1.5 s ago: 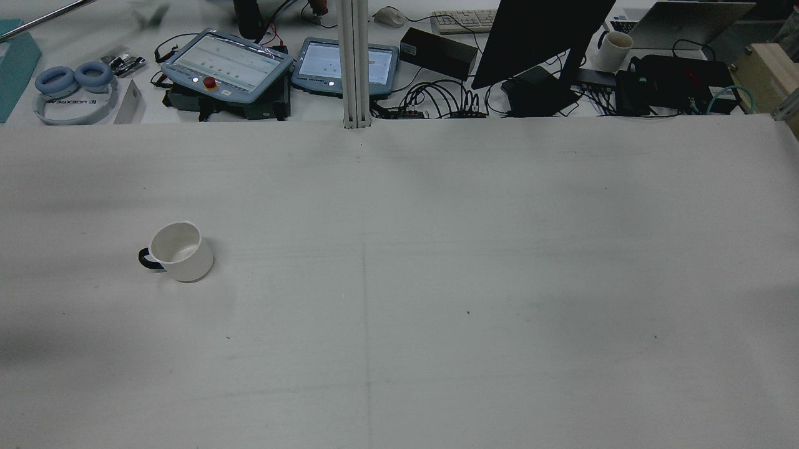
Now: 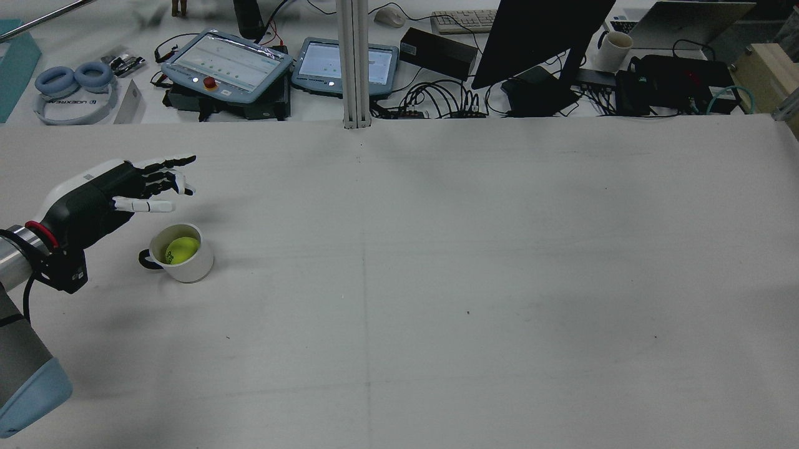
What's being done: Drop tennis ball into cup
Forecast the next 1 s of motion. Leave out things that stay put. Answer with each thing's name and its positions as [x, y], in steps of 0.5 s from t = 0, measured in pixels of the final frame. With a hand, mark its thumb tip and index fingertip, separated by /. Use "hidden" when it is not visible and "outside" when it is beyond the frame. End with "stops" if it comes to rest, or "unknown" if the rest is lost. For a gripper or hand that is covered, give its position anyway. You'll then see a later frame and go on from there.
robot hand: [175, 206]/[195, 157] [143, 152]/[163, 106] outside

